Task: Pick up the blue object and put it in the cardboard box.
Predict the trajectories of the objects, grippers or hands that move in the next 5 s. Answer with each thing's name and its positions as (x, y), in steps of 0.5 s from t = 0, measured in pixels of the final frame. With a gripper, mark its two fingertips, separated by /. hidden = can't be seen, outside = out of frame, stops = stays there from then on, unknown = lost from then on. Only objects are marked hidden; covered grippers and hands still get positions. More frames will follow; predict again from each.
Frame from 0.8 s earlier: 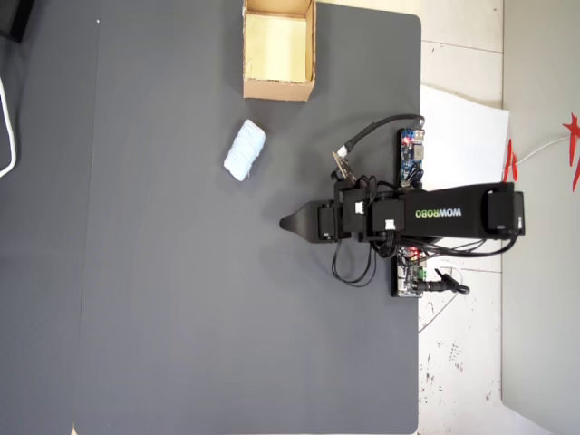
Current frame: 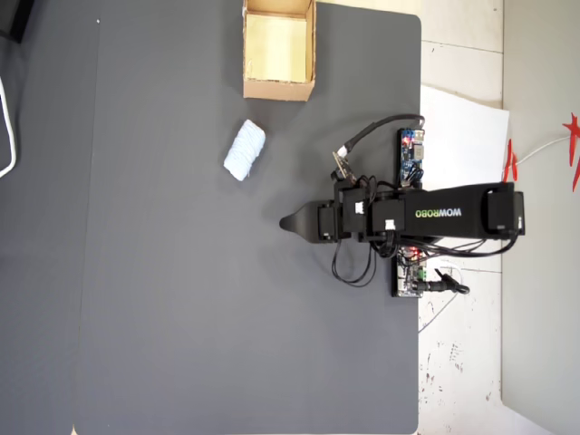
light blue yarn spool: (245, 150) (245, 150) (245, 150) (245, 150) (245, 150) (245, 150) (244, 150) (239, 146) (243, 149) (257, 100) (271, 52)
black robot gripper: (280, 223)/(285, 225) (280, 223)/(285, 225) (280, 223)/(285, 225) (276, 211)/(289, 223) (264, 191)/(291, 213) (249, 166)/(279, 190) (237, 144)/(263, 169) (228, 138)/(252, 157) (232, 143)/(255, 157) (251, 87)/(266, 113) (270, 31)/(278, 68)

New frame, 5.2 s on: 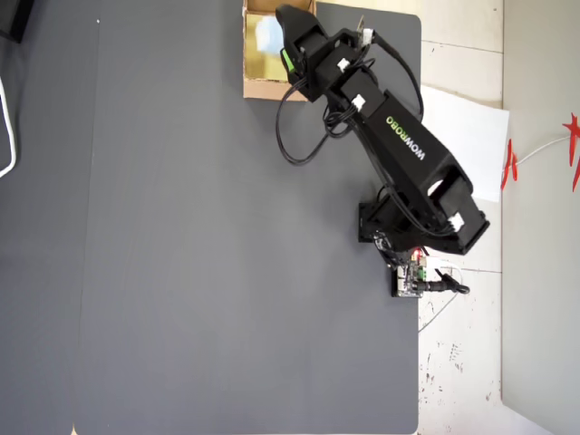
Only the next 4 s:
black robot gripper: (277, 9)/(283, 51) (269, 39)/(275, 78) (263, 157)/(272, 173) (270, 171)/(278, 183) (277, 185)/(284, 192) (282, 193)/(287, 198) stops

